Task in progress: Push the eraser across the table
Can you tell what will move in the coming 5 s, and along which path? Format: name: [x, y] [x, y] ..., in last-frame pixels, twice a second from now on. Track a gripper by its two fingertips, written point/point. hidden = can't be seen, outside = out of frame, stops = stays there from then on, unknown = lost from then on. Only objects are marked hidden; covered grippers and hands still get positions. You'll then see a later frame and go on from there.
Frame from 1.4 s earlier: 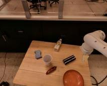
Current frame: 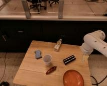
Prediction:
robot's right gripper: [82, 62]/[79, 50] [82, 62]/[79, 50] [80, 62]/[77, 50] [79, 62]/[76, 50] [78, 62]/[75, 51] [77, 62]/[75, 52] [75, 59]/[75, 56] [74, 59]/[74, 58] [73, 59]/[73, 58] [72, 59]/[72, 59] [71, 60]/[71, 60]

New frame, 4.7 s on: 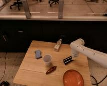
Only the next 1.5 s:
black eraser with white stripes: [69, 60] [69, 60] [67, 61] [66, 61]
robot's right gripper: [72, 60]/[72, 59] [71, 61]/[71, 60] [69, 61]/[69, 61] [69, 62]/[68, 61]

